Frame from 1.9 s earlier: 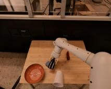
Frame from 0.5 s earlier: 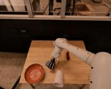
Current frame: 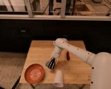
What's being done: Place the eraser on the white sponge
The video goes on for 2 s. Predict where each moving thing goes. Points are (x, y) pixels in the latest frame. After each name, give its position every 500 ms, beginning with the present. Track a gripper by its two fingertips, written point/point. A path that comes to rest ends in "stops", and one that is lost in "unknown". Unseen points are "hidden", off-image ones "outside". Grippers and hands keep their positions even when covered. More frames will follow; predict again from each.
black and white striped eraser: (52, 64) (51, 63) (50, 63) (49, 63) (48, 63)
robot's right gripper: (52, 64)/(51, 64) (51, 63)/(51, 63) (50, 63)/(49, 63) (50, 63)/(47, 62) (52, 65)/(44, 60)

